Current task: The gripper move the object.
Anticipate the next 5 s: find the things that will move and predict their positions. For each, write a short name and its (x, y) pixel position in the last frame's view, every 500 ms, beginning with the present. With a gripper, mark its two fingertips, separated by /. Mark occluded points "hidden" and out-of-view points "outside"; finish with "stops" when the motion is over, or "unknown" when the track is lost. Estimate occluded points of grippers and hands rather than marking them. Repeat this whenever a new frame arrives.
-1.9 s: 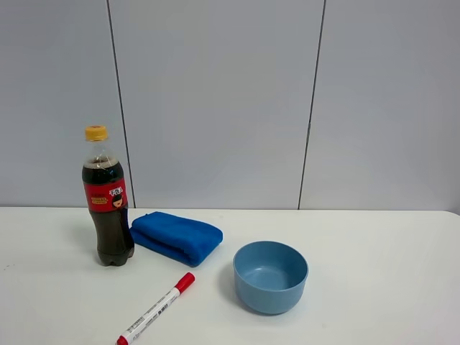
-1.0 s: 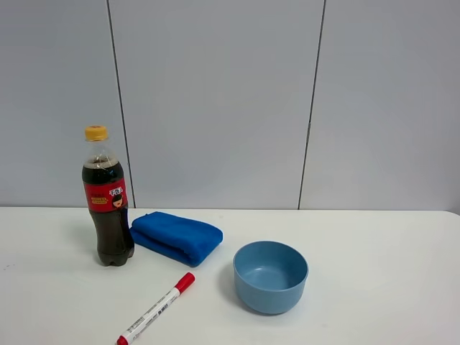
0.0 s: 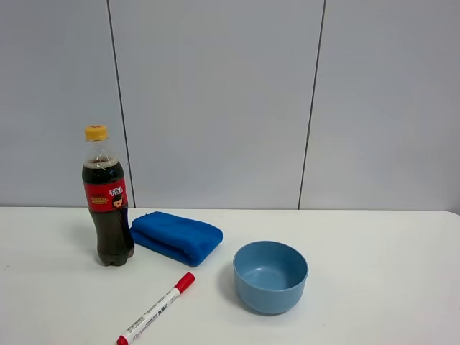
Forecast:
black robot gripper: outside outside (51, 162)/(46, 161) (75, 175)/(50, 169) (102, 192)/(65, 182) (115, 200)/(79, 193) (120, 208)/(85, 201) (122, 216)/(89, 208) (130, 206)/(95, 199) (139, 195)/(102, 190) (147, 193)/(110, 188)

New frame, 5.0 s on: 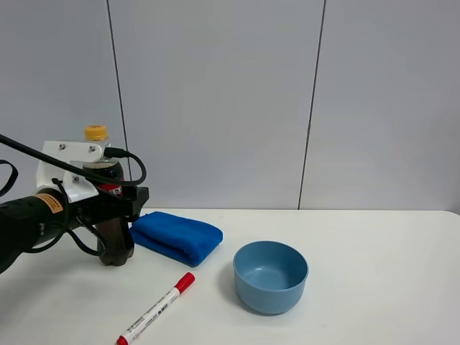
cola bottle with yellow cap and red label: (107, 197) (107, 197) (110, 198) (113, 198) (113, 168) (137, 135) (170, 108) (211, 97) (243, 102) (266, 118) (276, 138)
black robot gripper: (147, 193)/(110, 188) (149, 192)/(112, 187) (141, 195)/(110, 189) (140, 193)/(110, 188) (141, 162)/(110, 159) (168, 130)/(135, 125) (205, 103)/(169, 97) (247, 89)/(211, 86) (280, 90)/(244, 89) (303, 105)/(266, 105) (309, 128)/(274, 127)

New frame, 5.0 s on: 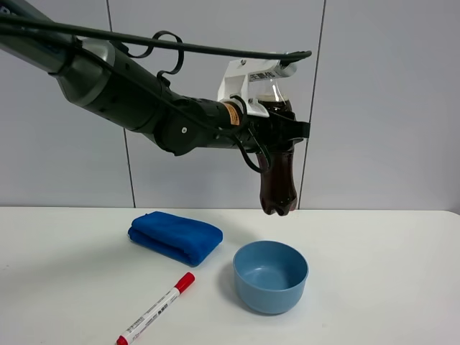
cola bottle with yellow cap and red label: (276, 139) (264, 150) (256, 166) (255, 178) (255, 183) (259, 183) (264, 183) stops
black robot gripper: (308, 130)/(274, 129) (291, 147)/(261, 143) (282, 163)/(254, 159) (282, 177)/(253, 171) (282, 183)/(253, 177) (286, 166)/(253, 162) (293, 159)/(251, 155) (297, 152)/(251, 149) (299, 131)/(253, 130) (296, 85)/(250, 86) (241, 77)/(197, 77)

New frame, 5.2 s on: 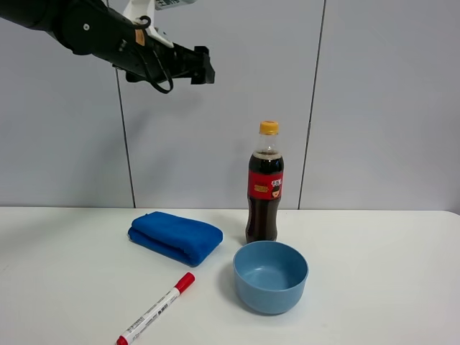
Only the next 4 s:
black robot gripper: (213, 75)/(171, 74) (108, 89)/(82, 87) (1, 98)/(0, 97) outside outside outside outside outside outside

